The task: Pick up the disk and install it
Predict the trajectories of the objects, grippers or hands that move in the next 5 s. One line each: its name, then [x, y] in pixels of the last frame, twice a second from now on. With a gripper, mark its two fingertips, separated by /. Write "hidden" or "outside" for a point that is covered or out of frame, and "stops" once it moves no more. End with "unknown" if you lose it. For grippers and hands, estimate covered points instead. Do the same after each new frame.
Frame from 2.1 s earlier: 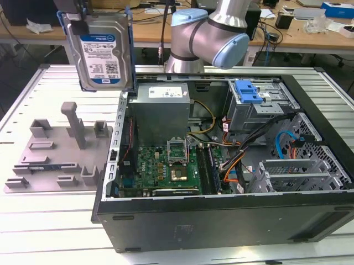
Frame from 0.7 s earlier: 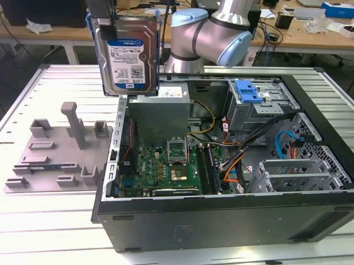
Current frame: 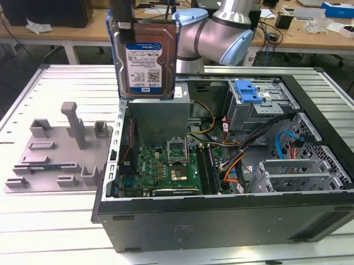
hard disk in blue caddy: [145, 60] [161, 63] [179, 67] [200, 72] [220, 77] [234, 80] [243, 82] [243, 82] [243, 82] [244, 83] [245, 86]
gripper: [137, 37]/[136, 45] [151, 40]/[151, 48] [173, 44]/[175, 53] [193, 49]/[196, 57] [211, 52]/[215, 61] [230, 56]/[234, 65] [231, 56]/[236, 66] [231, 56]/[236, 66] [231, 56]/[236, 66] [231, 57]/[236, 66] [233, 59]/[238, 69]

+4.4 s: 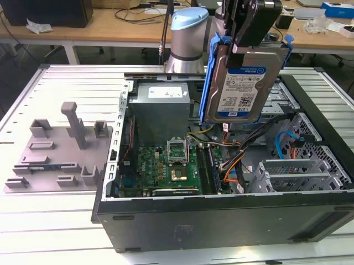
hard disk in blue caddy: [243, 82] [245, 85] [247, 88] [251, 93] [257, 98] [263, 103] [269, 108] [279, 111] [290, 113] [303, 115] [318, 117]
gripper: [231, 57]/[236, 66] [232, 58]/[237, 68] [235, 63]/[240, 74] [237, 68]/[242, 79] [242, 74]/[247, 87] [249, 78]/[255, 91] [259, 82]/[266, 96] [268, 83]/[275, 97] [277, 84]/[285, 98] [295, 86]/[304, 99] [308, 87]/[318, 101]

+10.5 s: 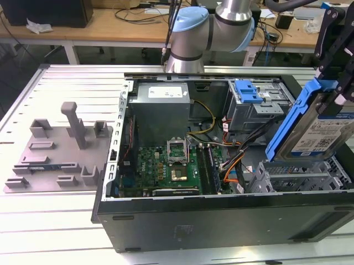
hard disk in blue caddy: [329, 123] [328, 124] [327, 126] [326, 128] [326, 128] [326, 128] [327, 128] [327, 128] [327, 129] stops
gripper: [317, 94]/[326, 108] [316, 96]/[326, 109] [317, 97]/[327, 110] [313, 98]/[323, 112] [314, 99]/[323, 112] [315, 99]/[324, 112] [315, 99]/[324, 112] [315, 99]/[324, 112] [315, 99]/[324, 113] stops

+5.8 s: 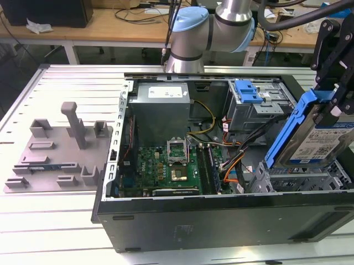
hard disk in blue caddy: [326, 132] [325, 134] [324, 136] [323, 138] [321, 140] [319, 142] [316, 145] [313, 148] [308, 154] [294, 169] [284, 180]
gripper: [314, 104]/[324, 117] [314, 105]/[324, 118] [314, 106]/[323, 120] [312, 108]/[321, 122] [311, 111]/[319, 125] [309, 114]/[317, 128] [307, 117]/[315, 131] [305, 121]/[313, 134] [303, 124]/[311, 138] [297, 132]/[306, 149] [297, 130]/[308, 150]

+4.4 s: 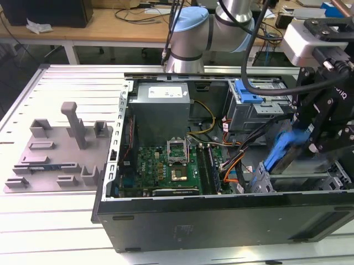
hard disk in blue caddy: [301, 161] [286, 178] [283, 183] stops
gripper: [297, 132]/[306, 148] [297, 130]/[308, 150] [297, 130]/[308, 150] [297, 130]/[308, 150] [297, 130]/[308, 150] [294, 126]/[305, 145] [303, 119]/[315, 136] [320, 119]/[333, 135] [322, 119]/[335, 134] [313, 107]/[325, 120] [315, 107]/[325, 121]

